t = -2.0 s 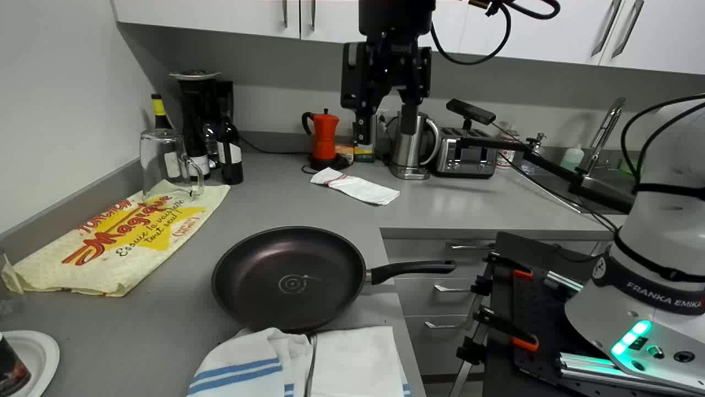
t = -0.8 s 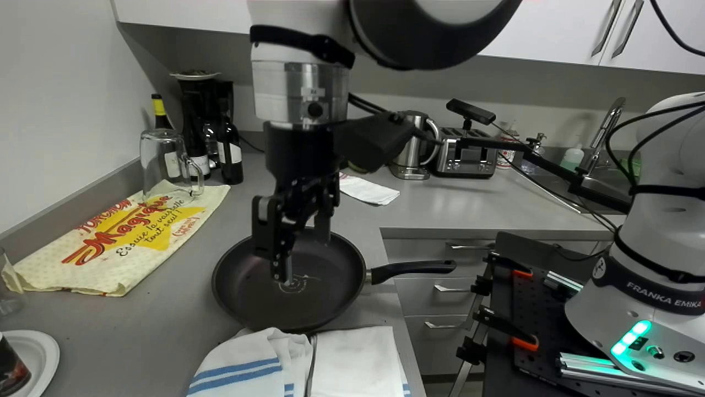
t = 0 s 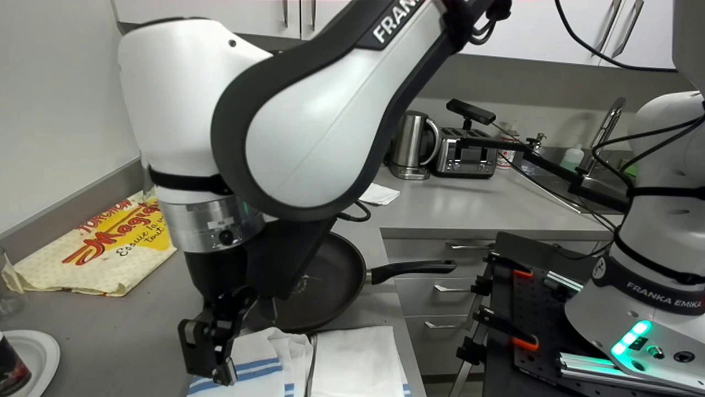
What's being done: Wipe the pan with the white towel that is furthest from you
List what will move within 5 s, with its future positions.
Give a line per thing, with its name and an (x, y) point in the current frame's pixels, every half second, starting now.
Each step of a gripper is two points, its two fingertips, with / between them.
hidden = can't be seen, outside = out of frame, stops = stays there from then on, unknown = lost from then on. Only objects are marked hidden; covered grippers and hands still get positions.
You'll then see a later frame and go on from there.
white towel with blue stripes: (249, 373) (249, 373) (249, 373) (249, 373) (249, 373) (249, 373) (247, 376) (246, 381) (244, 385) (199, 382) (163, 341)
gripper: (268, 319)/(230, 377) (268, 327)/(237, 387) (272, 313)/(246, 370) (273, 322)/(248, 381) (278, 337)/outside (273, 347)/outside (280, 362)/outside (278, 383)/outside (271, 392)/outside (229, 380)/(224, 387) (207, 312)/(202, 318)

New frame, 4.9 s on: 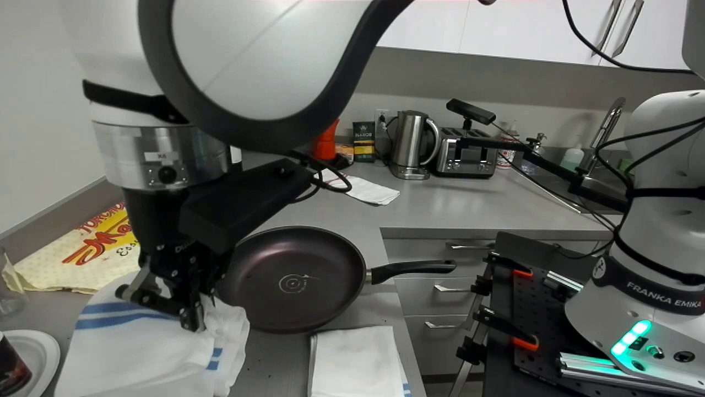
white towel with blue stripes: (154, 348) (220, 296) (268, 285) (292, 297) (297, 305) (293, 304) (293, 304) (298, 299) (303, 294) (303, 276) (300, 259)
gripper: (203, 321)/(197, 327) (253, 275)/(248, 279) (294, 267)/(290, 270) (317, 282)/(313, 284) (322, 300)/(319, 303) (319, 305)/(315, 308) (320, 310)/(316, 312) (321, 309)/(317, 312) (327, 292)/(324, 295) (324, 270)/(321, 273) (321, 252)/(319, 255)

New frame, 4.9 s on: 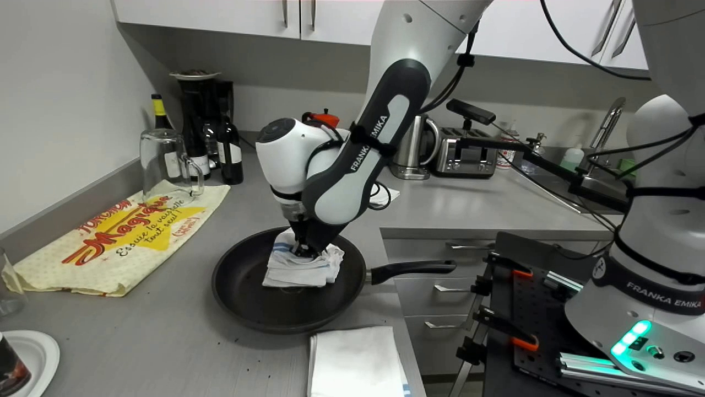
white towel with blue stripes: (302, 261) (295, 251) (272, 258) (222, 279) (181, 320) (157, 377) (182, 386) (212, 372) (226, 372) (233, 376) (233, 376)
gripper: (322, 256)/(319, 258) (314, 238)/(313, 240) (292, 234)/(290, 238) (249, 250)/(245, 254) (207, 294)/(200, 299) (186, 373)/(176, 381) (219, 383)/(211, 389) (247, 349)/(241, 353) (260, 358)/(241, 371) (276, 359)/outside (291, 312)/(224, 364)

